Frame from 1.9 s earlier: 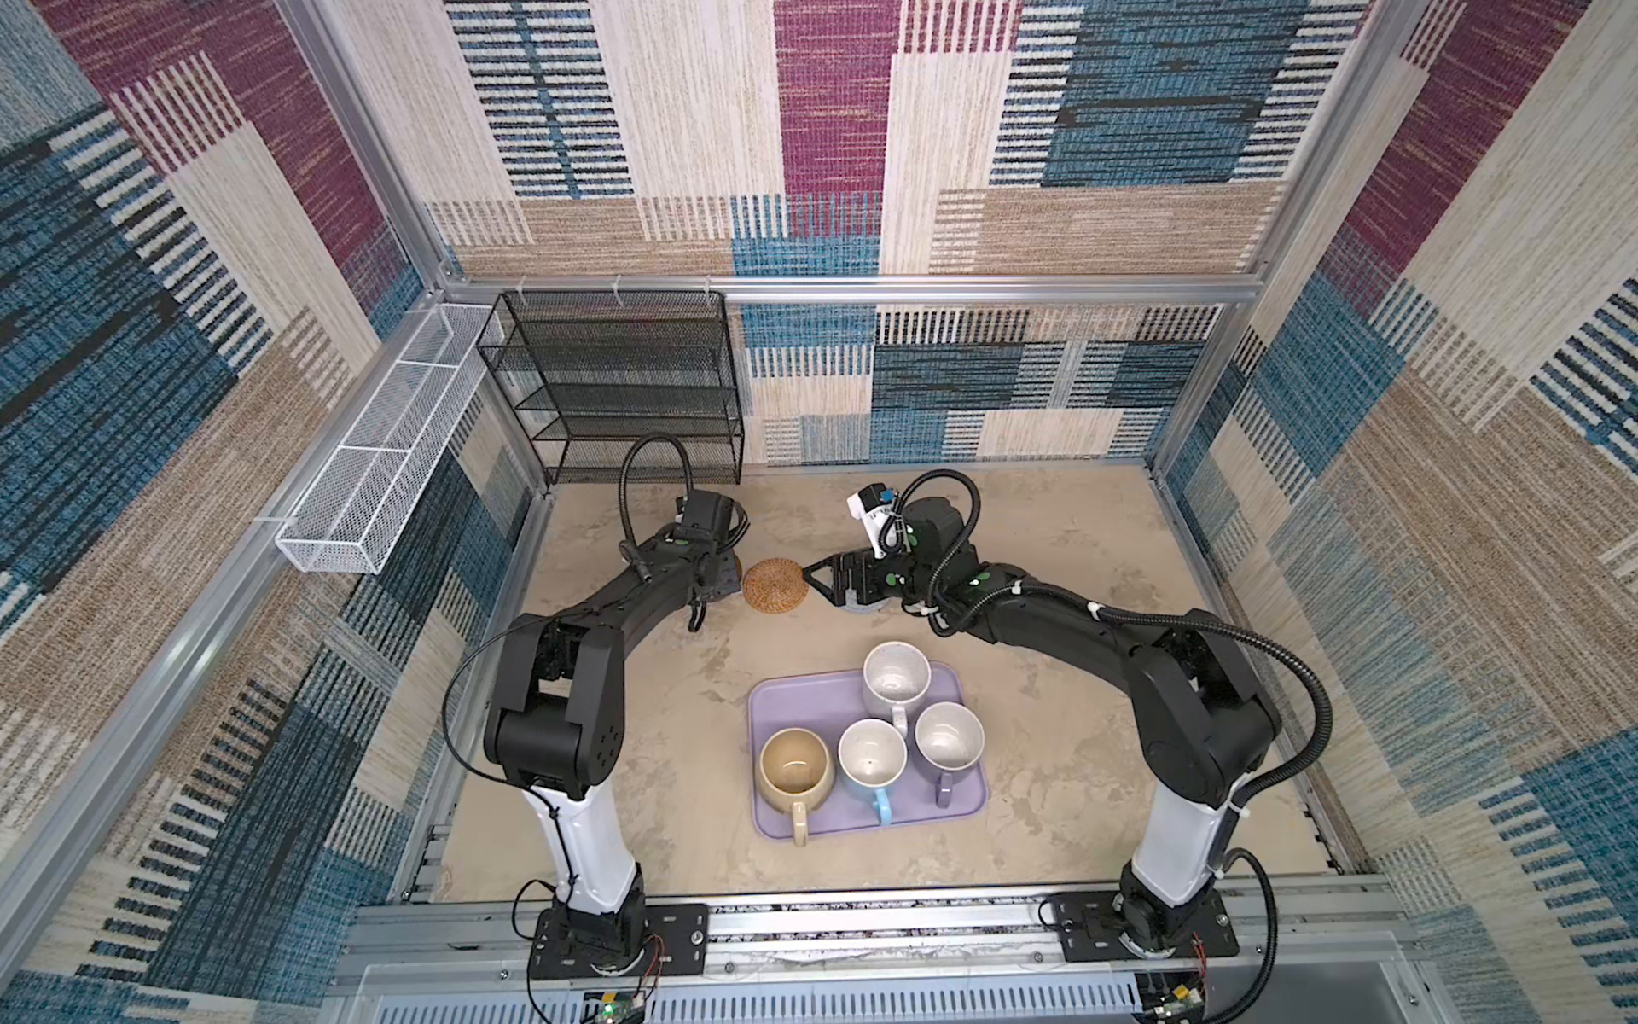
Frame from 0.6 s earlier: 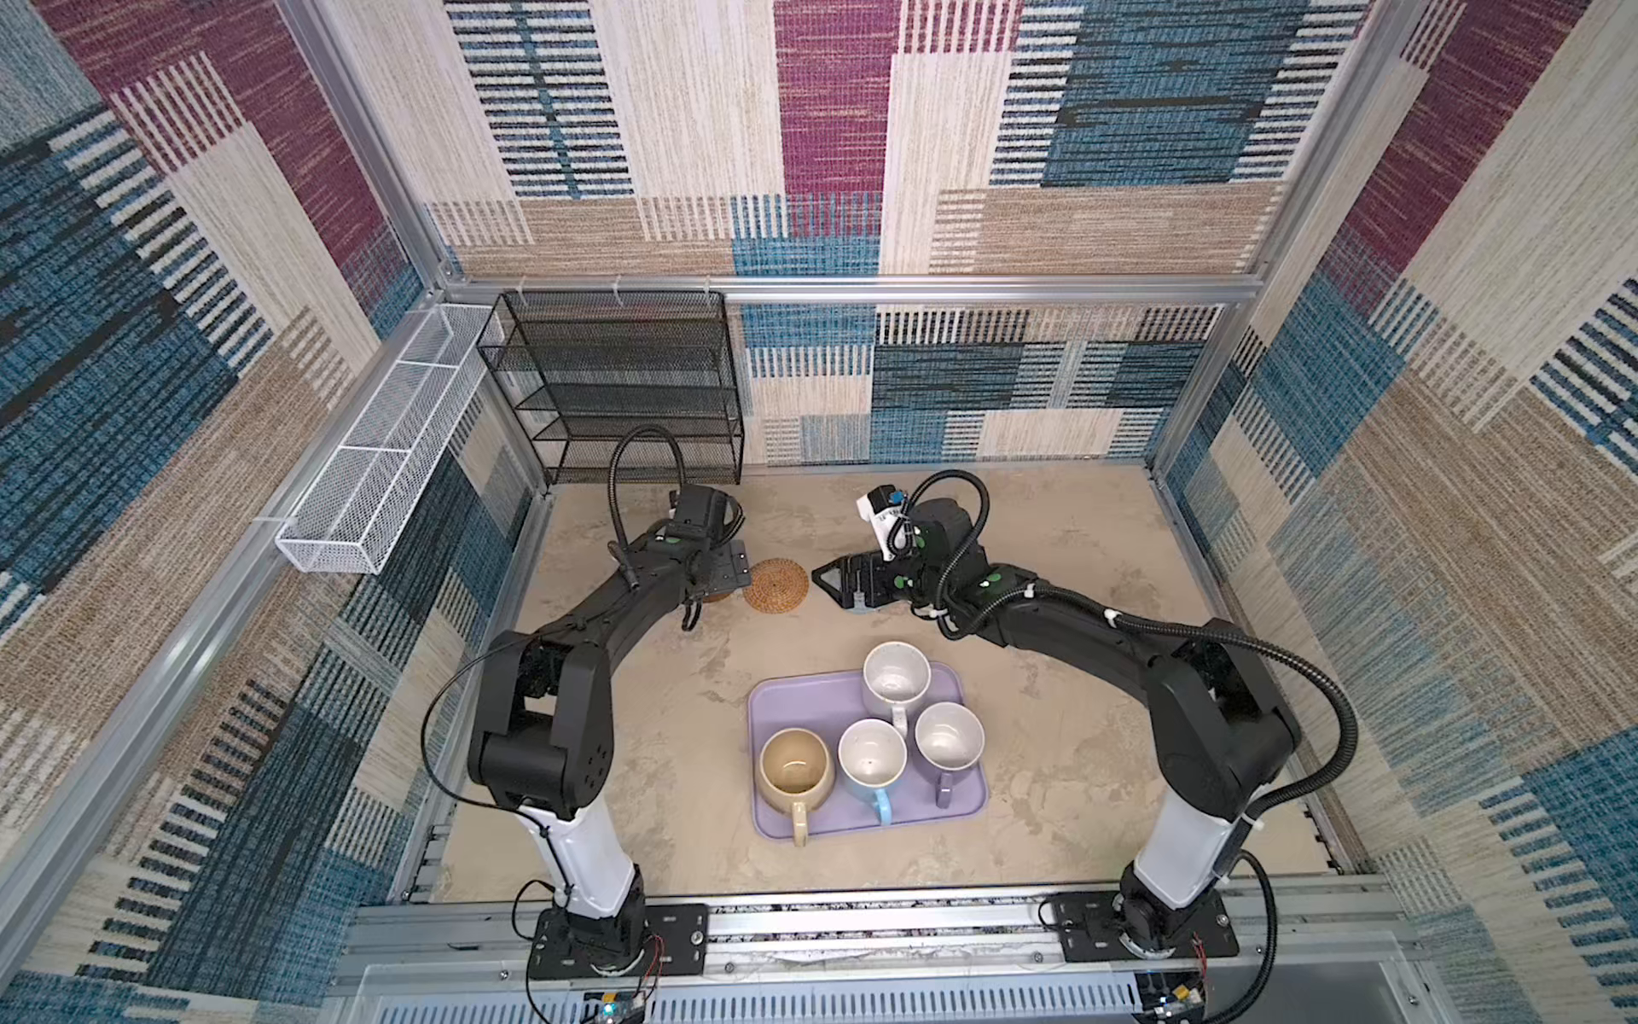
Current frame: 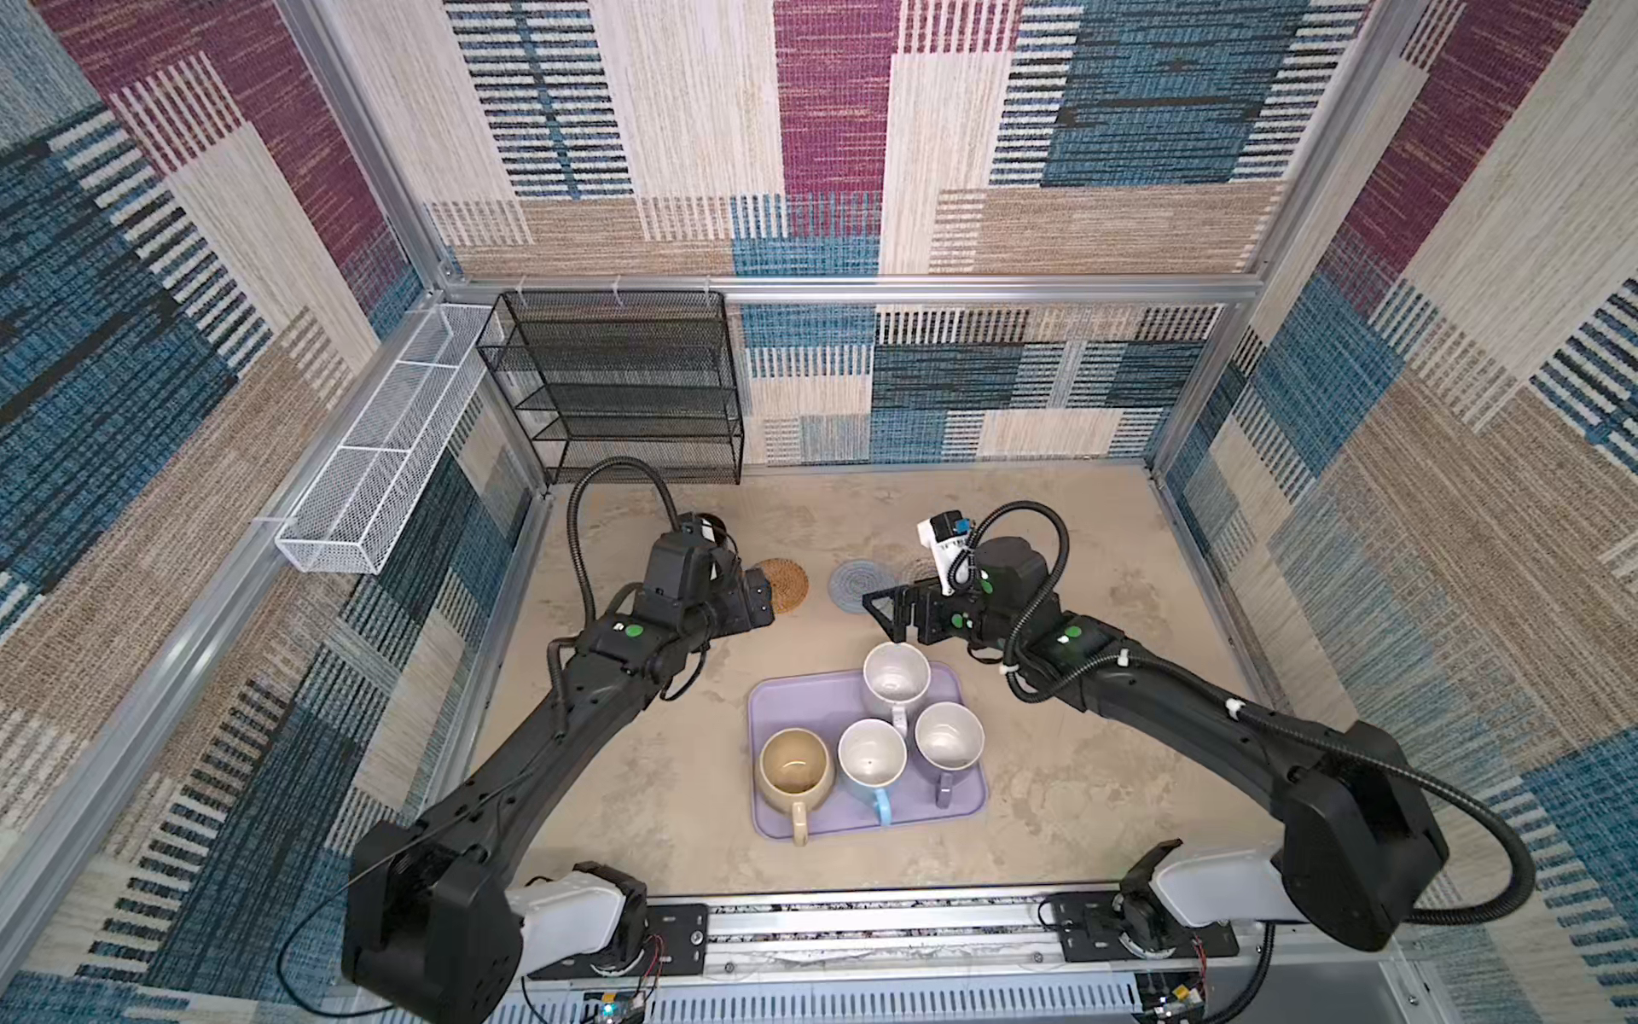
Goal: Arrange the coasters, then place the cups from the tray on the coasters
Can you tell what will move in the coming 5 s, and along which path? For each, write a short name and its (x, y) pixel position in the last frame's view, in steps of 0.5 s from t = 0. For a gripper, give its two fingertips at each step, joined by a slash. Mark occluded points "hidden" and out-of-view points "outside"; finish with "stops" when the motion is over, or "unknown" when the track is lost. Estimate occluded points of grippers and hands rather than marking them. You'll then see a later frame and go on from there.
white mug: (896, 681) (896, 681) (895, 680) (894, 679) (893, 677) (891, 673) (888, 666) (892, 664) (885, 638) (850, 599) (799, 571)
robot's left gripper: (705, 602)/(769, 588) (774, 674)/(824, 669) (791, 682)/(838, 681) (807, 688)/(853, 690) (810, 689)/(856, 692) (809, 690)/(855, 693) (806, 691)/(853, 693) (803, 691)/(849, 693) (782, 685)/(839, 684) (743, 648)/(802, 639) (710, 638)/(765, 620)
robot's right gripper: (864, 600)/(912, 588) (916, 647)/(951, 640) (892, 696)/(920, 688) (894, 710)/(914, 704) (890, 714)/(909, 708) (894, 712)/(912, 707) (889, 705)/(908, 700) (902, 700)/(915, 696) (898, 676)/(911, 673) (859, 634)/(872, 630) (808, 599)/(820, 596)

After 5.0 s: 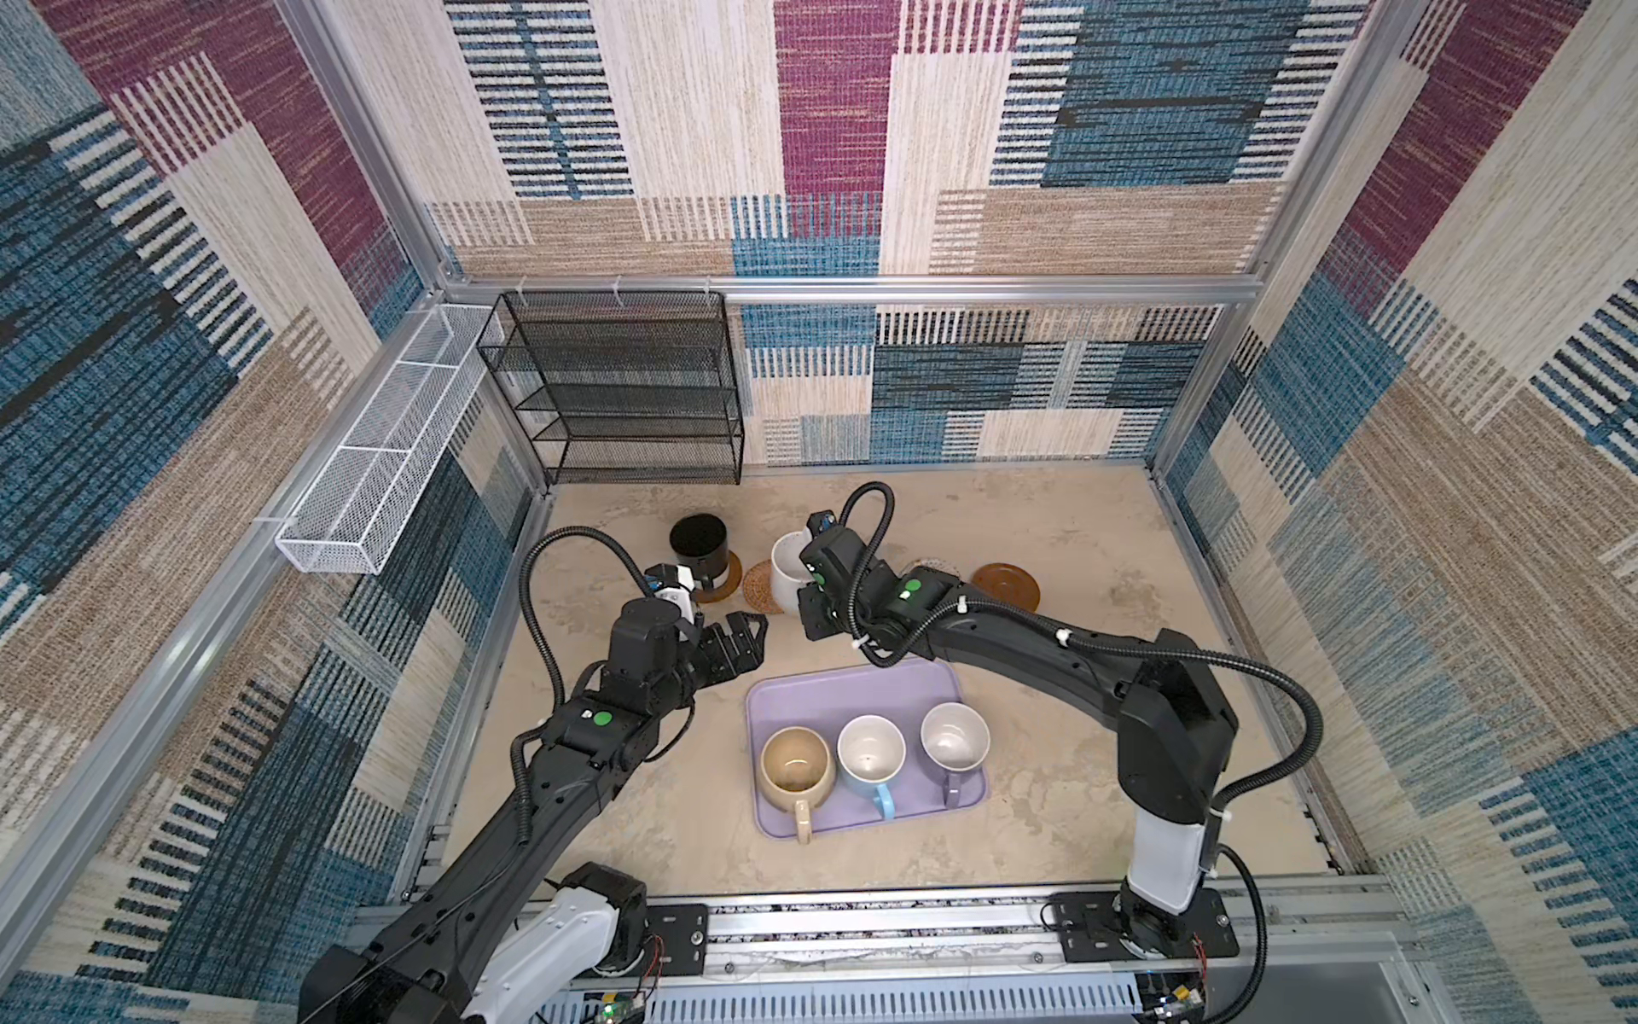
robot's left gripper: (710, 638)/(765, 620) (697, 644)/(747, 623) (696, 651)/(745, 630) (696, 650)/(744, 629) (696, 650)/(744, 628) (695, 648)/(743, 627) (695, 648)/(743, 627) (694, 648)/(742, 627) (700, 650)/(752, 629) (726, 651)/(774, 633) (747, 695)/(812, 692)
robot's right gripper: (808, 599)/(820, 596) (782, 582)/(794, 581) (777, 583)/(789, 582) (782, 579)/(794, 578) (781, 578)/(793, 576) (781, 580)/(793, 579) (771, 582)/(790, 580) (759, 587)/(786, 585) (763, 582)/(826, 579) (827, 592)/(894, 590) (884, 612)/(947, 603)

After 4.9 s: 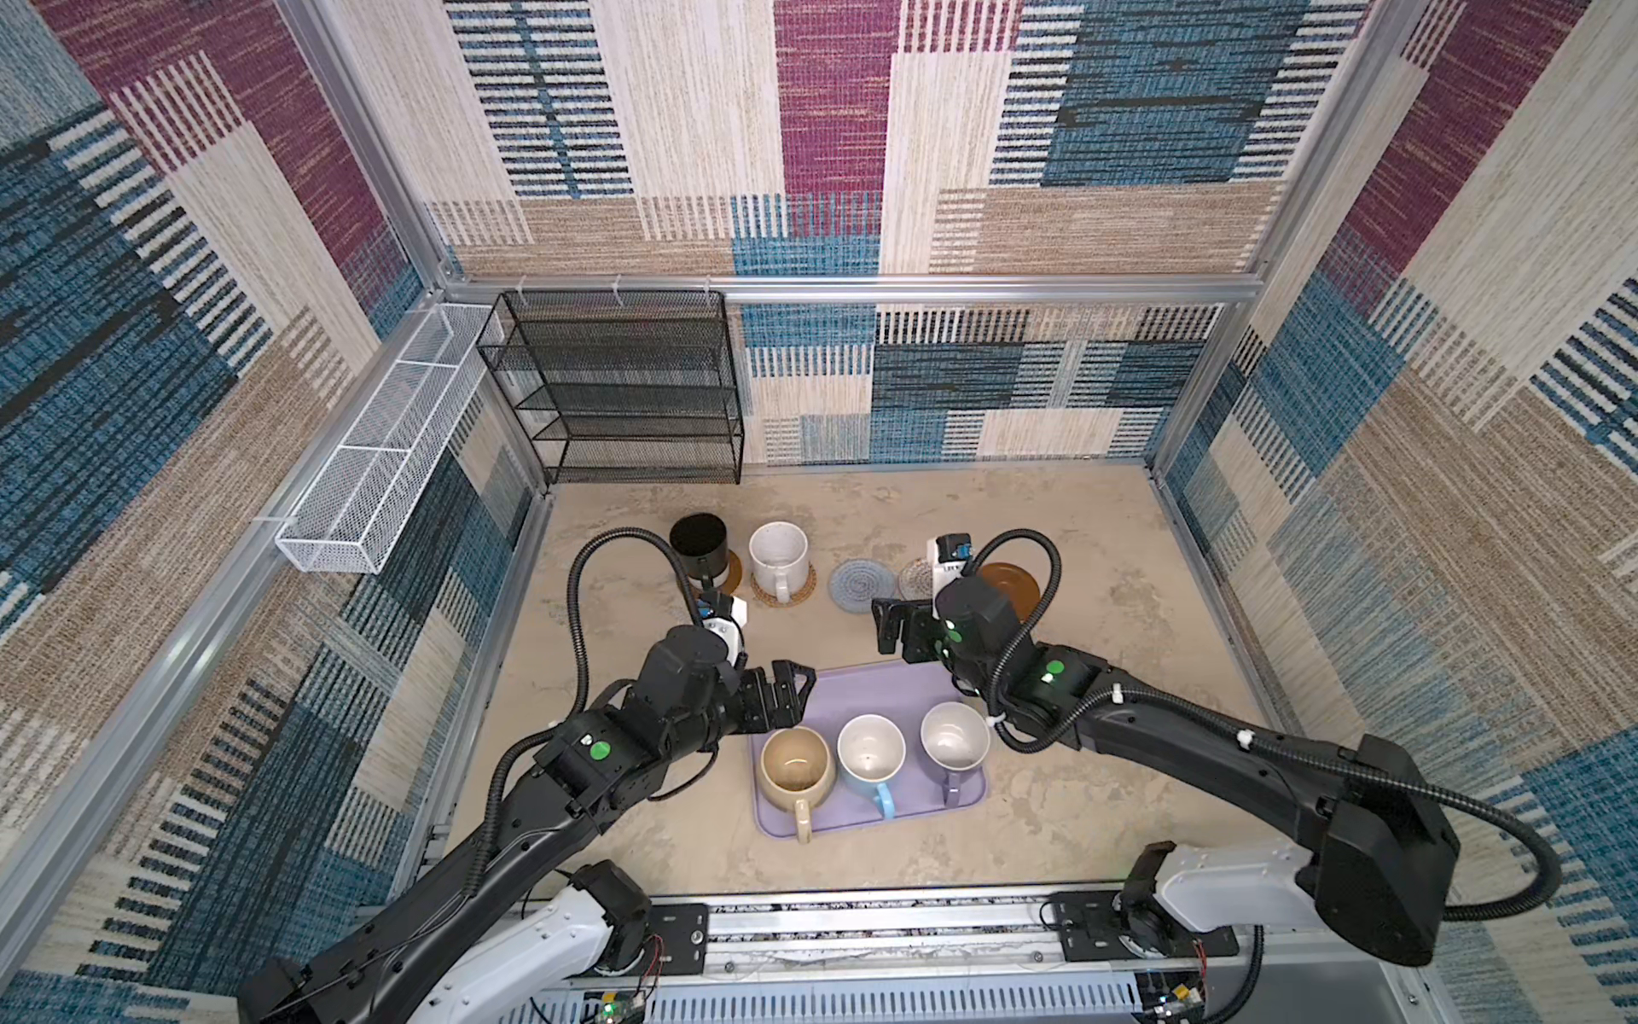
tan mug: (796, 773) (796, 773) (796, 773) (796, 770) (796, 765) (796, 760) (790, 744) (781, 706) (796, 660) (826, 616) (853, 584)
robot's left gripper: (751, 680)/(812, 674) (771, 752)/(843, 768) (747, 788)/(821, 811) (745, 804)/(811, 820) (763, 806)/(793, 813) (778, 806)/(792, 809) (776, 795)/(789, 797) (760, 754)/(774, 755) (782, 707)/(796, 709) (810, 663)/(823, 665) (844, 626)/(856, 627)
robot's right gripper: (873, 604)/(939, 599) (877, 670)/(927, 636) (877, 687)/(923, 649) (876, 699)/(919, 659) (873, 703)/(913, 661) (873, 705)/(913, 662) (869, 712)/(906, 667) (866, 707)/(903, 662) (874, 639)/(920, 611) (901, 612)/(949, 599) (916, 617)/(963, 601)

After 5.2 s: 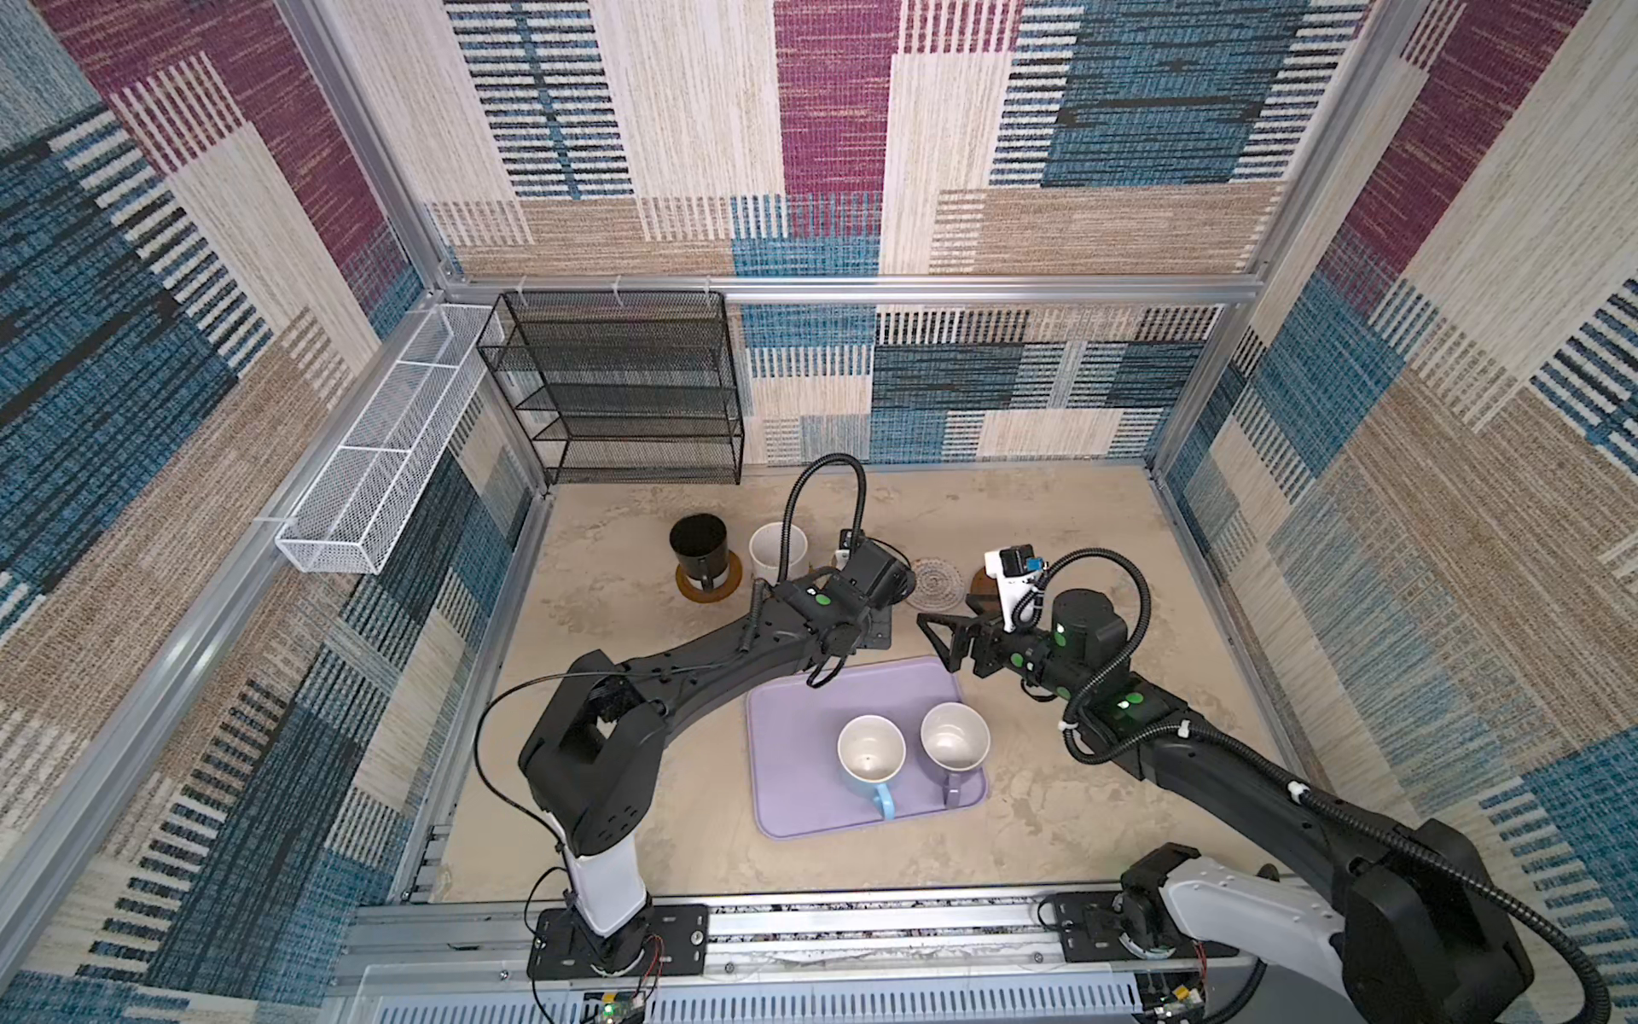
robot's left gripper: (853, 616)/(865, 616) (852, 600)/(864, 600) (856, 598)/(867, 598) (853, 597)/(865, 597) (842, 595)/(878, 595) (819, 607)/(884, 601) (786, 652)/(850, 648) (771, 664)/(834, 663) (791, 681)/(846, 686) (814, 686)/(861, 694) (814, 686)/(858, 695)
robot's right gripper: (920, 618)/(966, 599) (912, 613)/(958, 598) (921, 616)/(967, 601) (922, 620)/(968, 605) (922, 621)/(968, 605) (930, 610)/(976, 596) (895, 634)/(942, 622) (877, 693)/(926, 677) (863, 761)/(907, 741) (857, 785)/(895, 767) (865, 768)/(903, 752)

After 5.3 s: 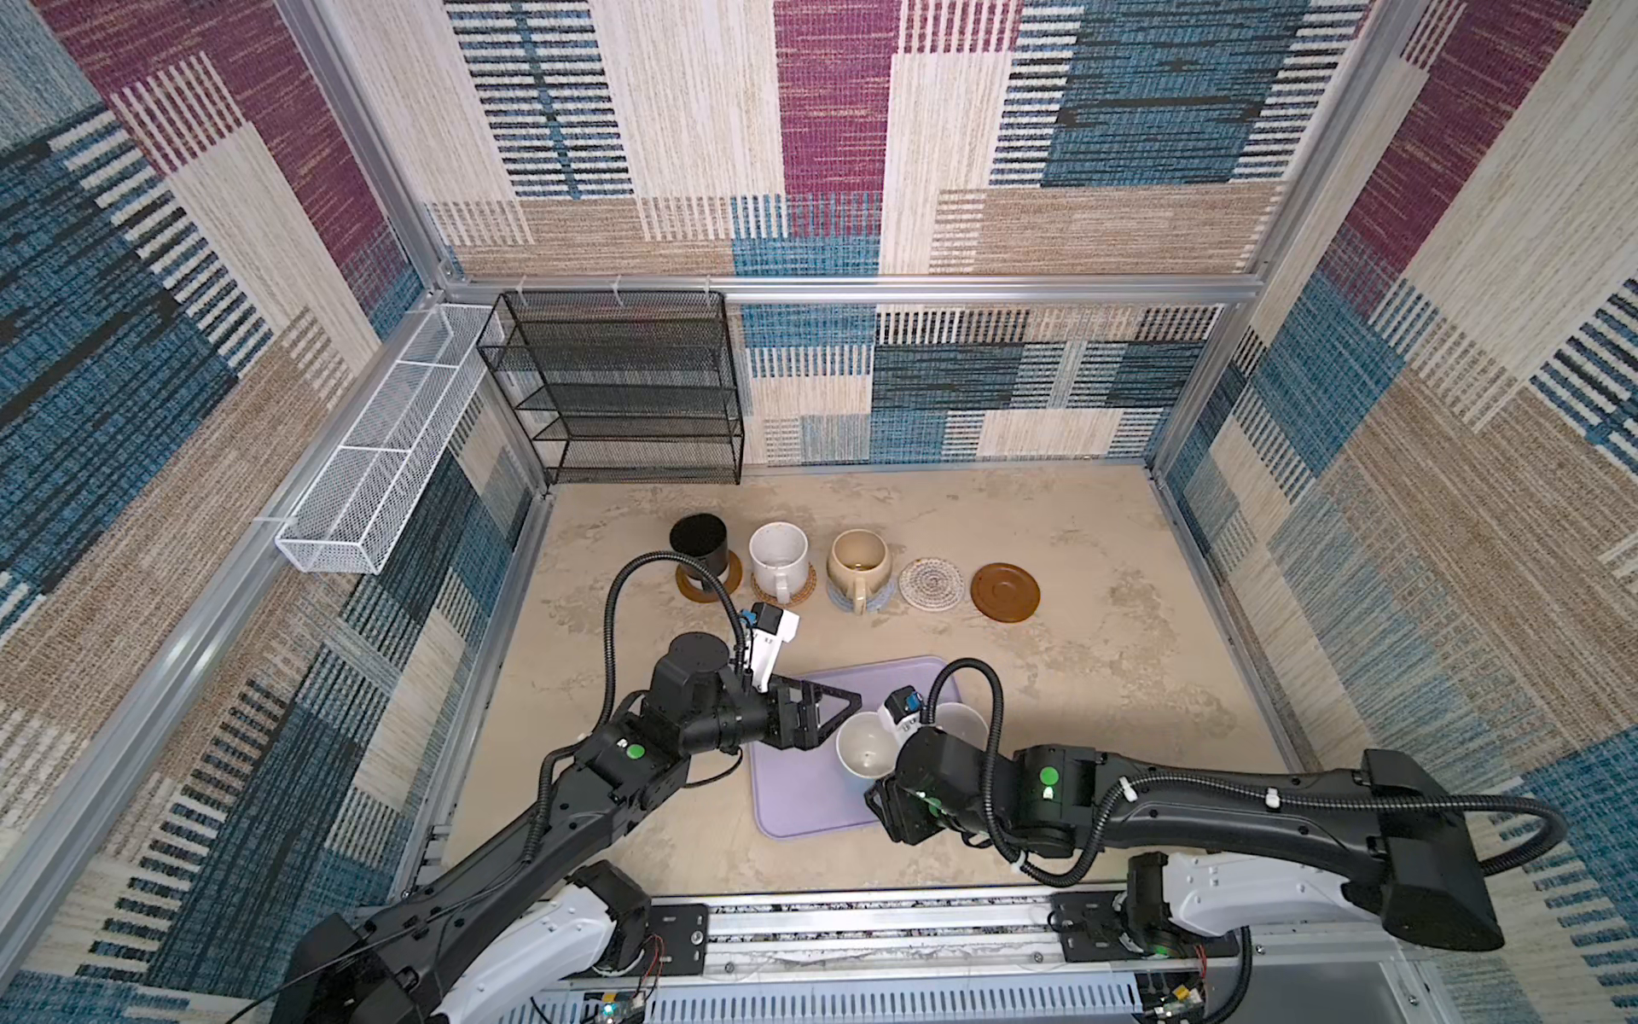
light blue mug: (870, 753) (866, 747) (862, 739) (857, 733) (880, 700) (917, 650) (947, 610) (960, 583) (955, 569) (942, 561) (939, 561)
robot's left gripper: (820, 691)/(859, 700) (819, 689)/(857, 697) (810, 687)/(848, 690) (790, 674)/(833, 675) (777, 673)/(824, 671) (779, 671)/(825, 669) (816, 650)/(858, 648) (848, 612)/(902, 606) (883, 587)/(940, 584) (878, 601)/(934, 600) (868, 598)/(922, 595)
robot's right gripper: (867, 799)/(905, 781) (868, 788)/(891, 778) (865, 781)/(872, 777) (864, 779)/(873, 775) (865, 751)/(874, 747) (908, 698)/(917, 694) (955, 649)/(964, 648) (961, 619)/(971, 618) (951, 602)/(960, 602) (942, 591)/(951, 590) (942, 586)/(951, 585)

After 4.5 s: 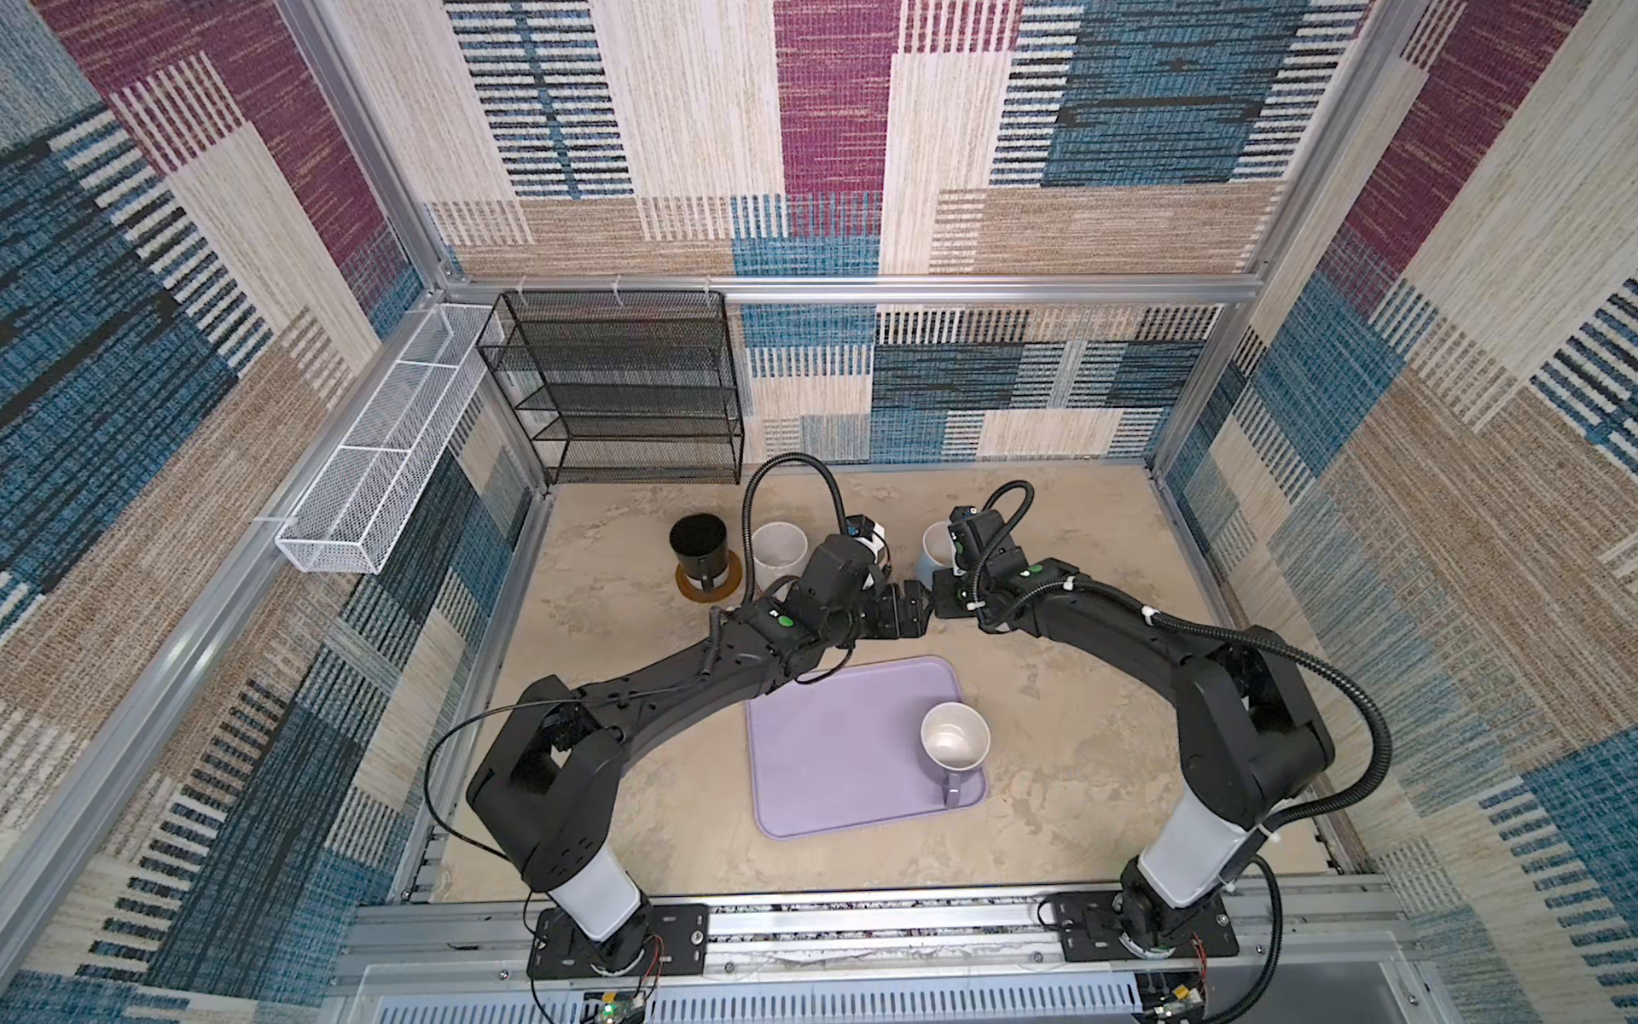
robot's left gripper: (878, 601)/(934, 600) (868, 598)/(922, 595) (853, 600)/(905, 593) (845, 600)/(897, 592) (838, 600)/(890, 592) (837, 602)/(888, 594) (838, 638)/(888, 636) (840, 709)/(886, 716) (840, 724)/(888, 728) (856, 729)/(900, 729) (843, 735)/(889, 734)
robot's right gripper: (942, 591)/(951, 590) (942, 586)/(951, 585) (936, 587)/(945, 586) (932, 589)/(941, 588) (924, 583)/(951, 582) (917, 570)/(981, 571) (984, 611)/(1050, 615) (976, 682)/(1029, 687) (956, 754)/(1009, 754) (929, 798)/(989, 791) (927, 792)/(971, 787)

